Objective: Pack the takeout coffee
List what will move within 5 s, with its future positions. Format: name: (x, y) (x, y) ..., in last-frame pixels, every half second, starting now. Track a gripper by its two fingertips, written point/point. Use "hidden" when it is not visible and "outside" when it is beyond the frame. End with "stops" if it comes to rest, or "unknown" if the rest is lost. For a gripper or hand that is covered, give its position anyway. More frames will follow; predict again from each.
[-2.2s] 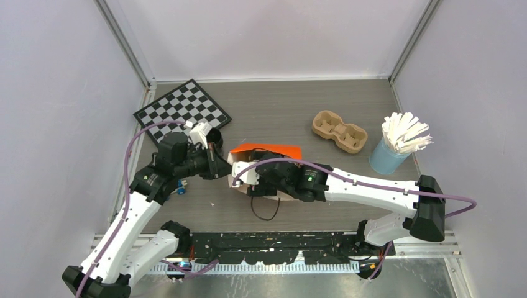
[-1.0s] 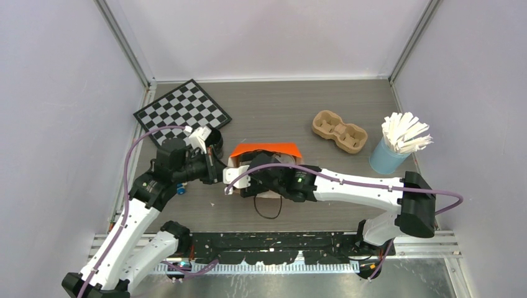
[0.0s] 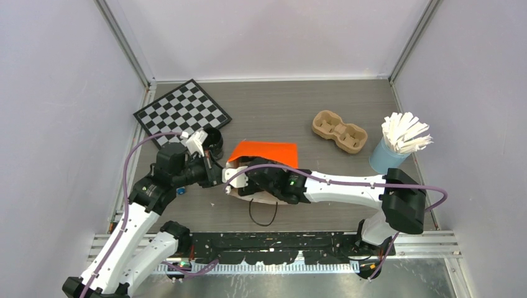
robot's right gripper: (252, 175)/(253, 154) (254, 174)/(255, 153) (252, 173)/(254, 152) (252, 174)/(254, 152) (254, 178)/(255, 155) (257, 177)/(258, 158) (261, 176)/(262, 161) (259, 176)/(259, 169) (255, 170)/(255, 167) (253, 169)/(253, 167) (250, 167)/(250, 166)

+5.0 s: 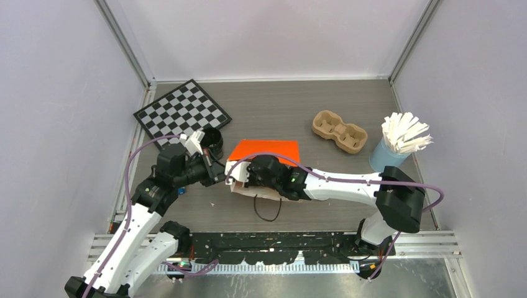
robot's right gripper: (250, 168)/(250, 166) (249, 165)/(249, 163) (250, 165)/(251, 163) (256, 162)/(256, 161) (255, 167)/(255, 167) (249, 165)/(249, 165) (247, 163)/(247, 162) (246, 160)/(246, 160) (250, 161)/(250, 160) (256, 163)/(257, 161) (262, 167)/(264, 162)

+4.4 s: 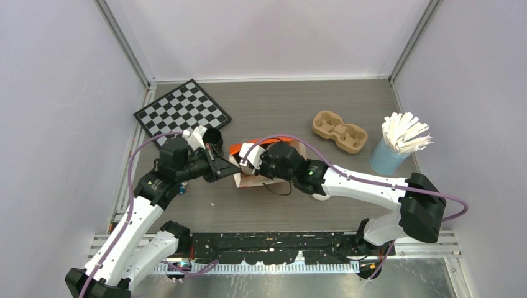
robot's left gripper: (239, 169)/(240, 169) (240, 166)/(240, 166) (243, 169)/(243, 169) (243, 180)/(243, 180) (244, 177)/(244, 177) (244, 174)/(244, 174) (243, 172)/(243, 172) (241, 169)/(241, 168) (241, 169)/(241, 169) (244, 174)/(244, 174) (244, 174)/(244, 173)
robot's right gripper: (255, 162)/(256, 161) (262, 167)/(264, 163) (262, 165)/(263, 161) (257, 183)/(261, 164) (253, 172)/(254, 166) (247, 168)/(249, 164) (247, 166)/(249, 161) (246, 164)/(247, 159) (248, 164)/(250, 159) (251, 164)/(253, 157) (255, 163)/(258, 156)

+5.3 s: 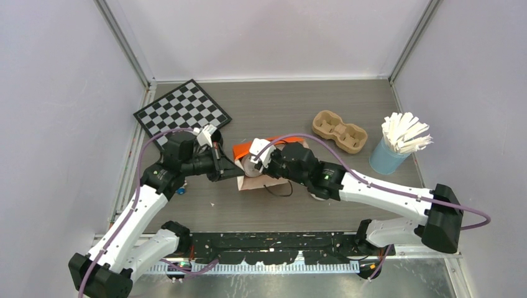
robot's left gripper: (244, 172)/(244, 172) (245, 168)/(245, 168) (244, 159)/(244, 159) (241, 160)/(242, 160) (233, 160)/(242, 153) (218, 151)/(238, 142) (207, 143)/(230, 140) (208, 148)/(230, 147) (206, 158)/(228, 159) (197, 158)/(221, 160) (193, 158)/(218, 160)
robot's right gripper: (257, 162)/(261, 155) (260, 163)/(264, 155) (254, 151)/(259, 143) (245, 143)/(250, 135) (232, 132)/(242, 120) (226, 119)/(248, 103) (284, 93)/(314, 90) (345, 106)/(374, 113) (379, 128)/(402, 141) (389, 143)/(405, 152) (394, 144)/(404, 150)

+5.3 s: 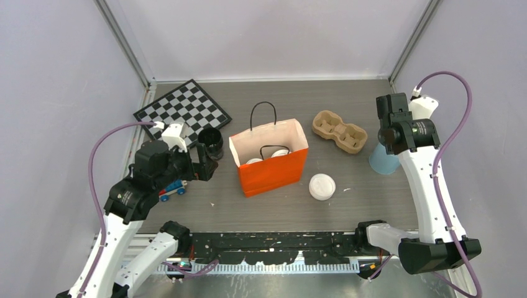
white wrapped straw: hidden hidden hidden hidden hidden (403, 128) (376, 116) (322, 111) (300, 121) (274, 137) (276, 142)
robot's left gripper: (192, 160)/(217, 162) (192, 160)/(217, 163) (192, 160)/(217, 163) (191, 161)/(216, 163) (191, 160)/(216, 163) (189, 158)/(214, 160) (189, 150)/(215, 151) (203, 148)/(226, 147) (207, 148)/(229, 147) (206, 149)/(228, 148) (202, 149)/(226, 149)
robot's right gripper: (399, 143)/(402, 145) (406, 135)/(406, 135) (402, 129)/(415, 136) (396, 144)/(406, 149) (409, 133)/(409, 133) (432, 97)/(432, 97) (384, 90)/(384, 90) (349, 118)/(349, 118) (332, 119)/(332, 119) (296, 127)/(296, 127) (288, 114)/(295, 118)

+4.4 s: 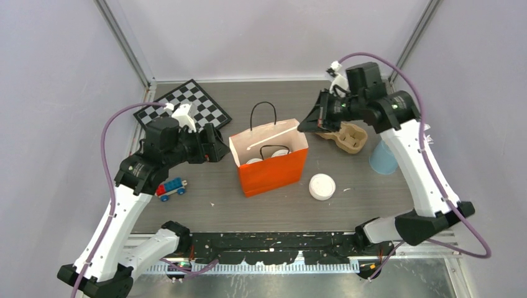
white wrapped straw: (274, 137) (276, 141) (277, 146) stops
robot's left gripper: (206, 149)/(229, 148) (202, 149)/(226, 149) (201, 148)/(225, 149) (196, 151)/(221, 153) (196, 155)/(220, 158) stops
robot's right gripper: (300, 128)/(300, 128) (287, 119)/(292, 121) (346, 109)/(354, 115) (400, 130)/(408, 136) (404, 140)/(412, 147) (399, 144)/(406, 150) (406, 147)/(408, 149) (406, 146)/(411, 149) (408, 145)/(410, 147) (409, 145)/(409, 145) (418, 131)/(418, 131)

